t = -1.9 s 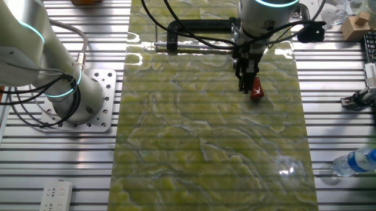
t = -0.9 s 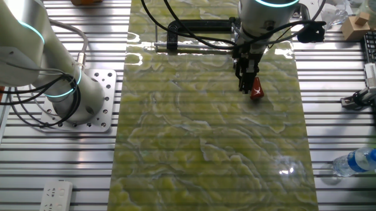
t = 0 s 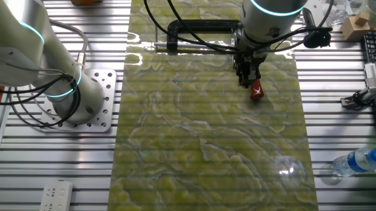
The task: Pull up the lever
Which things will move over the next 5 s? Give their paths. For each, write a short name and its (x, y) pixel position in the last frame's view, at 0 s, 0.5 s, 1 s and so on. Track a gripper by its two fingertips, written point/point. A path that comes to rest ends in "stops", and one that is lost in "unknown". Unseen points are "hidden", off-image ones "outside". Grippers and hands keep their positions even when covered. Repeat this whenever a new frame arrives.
gripper: (238, 68)/(241, 85) (239, 76)/(240, 78) (239, 76)/(239, 76) (242, 70)/(242, 70) (250, 57)/(250, 57) (251, 56)/(251, 56) (250, 61)/(250, 61) (249, 63)/(249, 63) stops

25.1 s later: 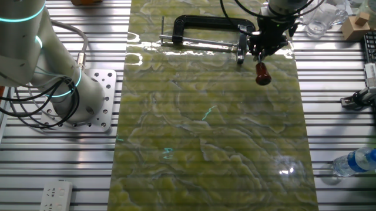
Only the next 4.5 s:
gripper: (256, 60)/(259, 60) (255, 61)/(258, 61) (255, 60)/(260, 61) (256, 60)/(269, 63) (270, 79)/(275, 81) (275, 109)/(275, 109) (274, 105)/(274, 105) (266, 102)/(266, 102) (263, 103)/(263, 103) (263, 101)/(263, 101)

